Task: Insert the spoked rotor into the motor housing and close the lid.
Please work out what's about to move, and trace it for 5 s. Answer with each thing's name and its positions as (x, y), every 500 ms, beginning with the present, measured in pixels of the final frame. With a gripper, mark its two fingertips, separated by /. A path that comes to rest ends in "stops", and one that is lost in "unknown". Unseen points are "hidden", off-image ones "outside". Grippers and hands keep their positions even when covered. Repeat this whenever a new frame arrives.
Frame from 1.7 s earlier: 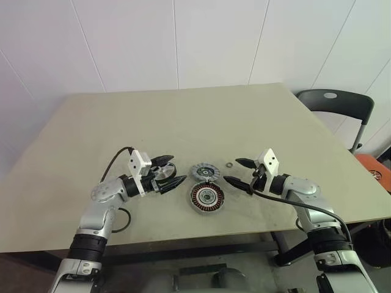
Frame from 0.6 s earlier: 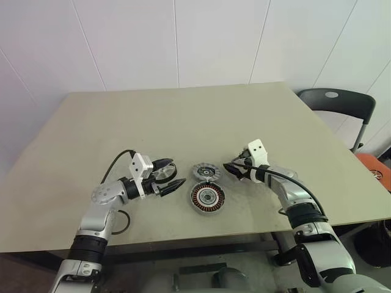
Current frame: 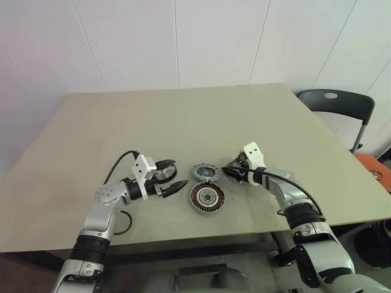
small metal ring: (229, 165) (222, 174) (214, 183) (211, 192) (209, 194) (208, 195) (208, 195) (207, 196) (207, 196) (207, 196) hidden
right gripper: (228, 164)/(222, 168) (221, 171)/(217, 177) (214, 179)/(211, 185) (211, 187)/(210, 194) (209, 189)/(206, 195) (207, 190)/(205, 196) (207, 190)/(204, 197) (205, 186)/(202, 203) (205, 189)/(203, 198) (206, 193)/(205, 195) (204, 192)/(204, 195)

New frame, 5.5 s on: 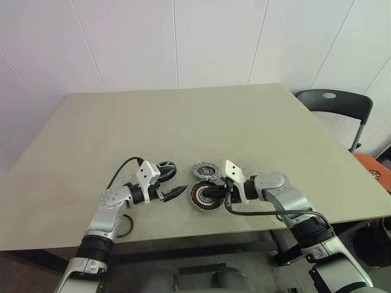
spoked rotor: (165, 172) (165, 172) (165, 172) (165, 171) (167, 171) (169, 171) (172, 171) (174, 168) (200, 170) (217, 180) (216, 188)
left gripper: (174, 167)/(187, 186) (175, 169)/(187, 188) (175, 170)/(188, 189) (154, 161)/(168, 170) (144, 158)/(155, 160) (157, 165)/(159, 167) (163, 165)/(164, 167) (166, 161)/(167, 165) (191, 162)/(192, 165) (208, 169)/(209, 173) (207, 176)/(208, 180)
right gripper: (202, 191)/(202, 194) (201, 194)/(201, 196) (209, 193)/(209, 195) (214, 182)/(214, 184) (221, 173)/(221, 175) (224, 171)/(224, 173) (223, 173)/(223, 175) (224, 176)/(224, 178) (230, 184)/(230, 186) (234, 188)/(234, 190) (235, 188)/(235, 190)

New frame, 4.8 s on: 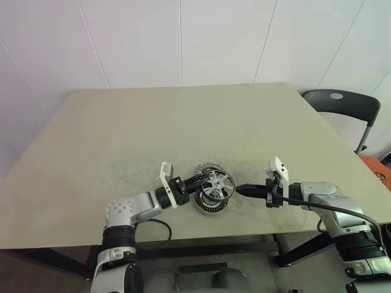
spoked rotor: (218, 186) (214, 190) (213, 192) (211, 191) (210, 193) (203, 192) (209, 198) stops
left gripper: (208, 174)/(209, 178) (205, 178)/(206, 183) (204, 181)/(205, 185) (202, 179)/(203, 184) (202, 181)/(202, 185) (199, 177)/(199, 181) (191, 158)/(205, 168) (214, 171)/(224, 187) (215, 185)/(223, 206) (218, 173)/(224, 194) (217, 172)/(224, 195)

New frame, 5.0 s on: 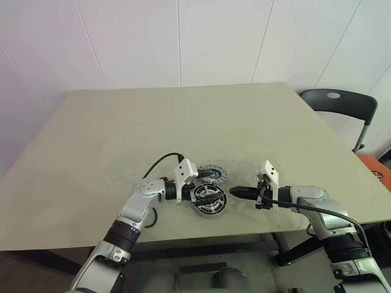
spoked rotor: (210, 199) (210, 199) (210, 199) (210, 199) (209, 198) (209, 198) (209, 198) (208, 198) (205, 189) (203, 190) (201, 189)
motor housing with copper coils: (210, 201) (210, 201) (210, 201) (210, 201) (209, 200) (209, 200) (209, 200) (208, 200) (205, 192) (203, 192) (201, 192)
round grey motor lid: (213, 174) (213, 174) (213, 174) (213, 174) (213, 174) (213, 174) (213, 174) (213, 174) (228, 179) (227, 178) (224, 177)
left gripper: (217, 172)/(224, 195) (218, 183)/(221, 196) (219, 193)/(219, 196) (211, 190)/(211, 192) (192, 181)/(192, 183) (185, 180)/(185, 181) (183, 180)/(183, 182) (183, 181)/(183, 183) (182, 181)/(182, 183) (183, 182)/(183, 184) (183, 184)/(183, 186)
right gripper: (229, 190)/(229, 192) (229, 190)/(229, 192) (229, 190)/(229, 192) (230, 192)/(230, 194) (231, 192)/(234, 201) (225, 183)/(236, 211) (214, 179)/(227, 204) (213, 188)/(225, 207) (218, 197)/(226, 204) (218, 196)/(226, 203) (216, 193)/(223, 202)

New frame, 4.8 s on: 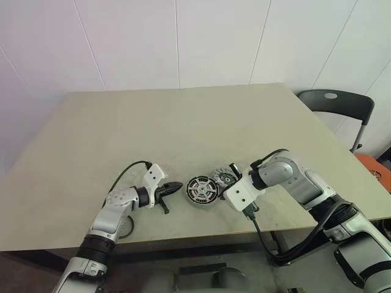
spoked rotor: (202, 190) (200, 188) (202, 184) (206, 187) (212, 191) (212, 190) stops
motor housing with copper coils: (202, 192) (200, 190) (202, 186) (205, 189) (211, 192) stops
round grey motor lid: (225, 178) (222, 176) (227, 176) (232, 180) (243, 191) (244, 191) (245, 191) (244, 190) (242, 189) (238, 179) (233, 169)
left gripper: (183, 183)/(183, 185) (183, 186)/(183, 188) (183, 186)/(183, 188) (184, 187)/(184, 189) (181, 181)/(181, 183) (184, 184)/(184, 186) (186, 186)/(186, 188) (191, 186)/(191, 188) (193, 187)/(193, 189) (190, 185)/(190, 187) (187, 184)/(187, 186)
right gripper: (218, 196)/(225, 203) (213, 189)/(219, 201) (213, 192)/(216, 198) (216, 193)/(220, 200) (224, 191)/(225, 204) (219, 173)/(218, 184) (223, 170)/(221, 178) (237, 189)/(241, 198) (235, 183)/(240, 192) (231, 174)/(235, 181) (227, 166)/(229, 171)

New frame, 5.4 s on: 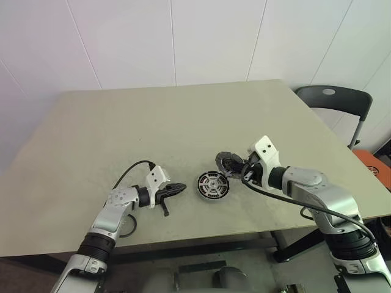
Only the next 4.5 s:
round grey motor lid: (231, 165) (231, 164) (225, 171) (219, 180) (218, 184) stops
left gripper: (186, 185)/(186, 187) (186, 185)/(186, 187) (185, 185)/(185, 187) (185, 183)/(185, 185) (185, 180)/(185, 182) (184, 178)/(184, 179) (183, 177)/(183, 179) (183, 178)/(183, 179) (184, 179)/(184, 181) (186, 180)/(186, 182)
right gripper: (223, 161)/(225, 167) (221, 159)/(223, 165) (223, 161)/(221, 170) (225, 162)/(217, 176) (223, 164)/(213, 182) (219, 170)/(210, 189) (216, 170)/(207, 184) stops

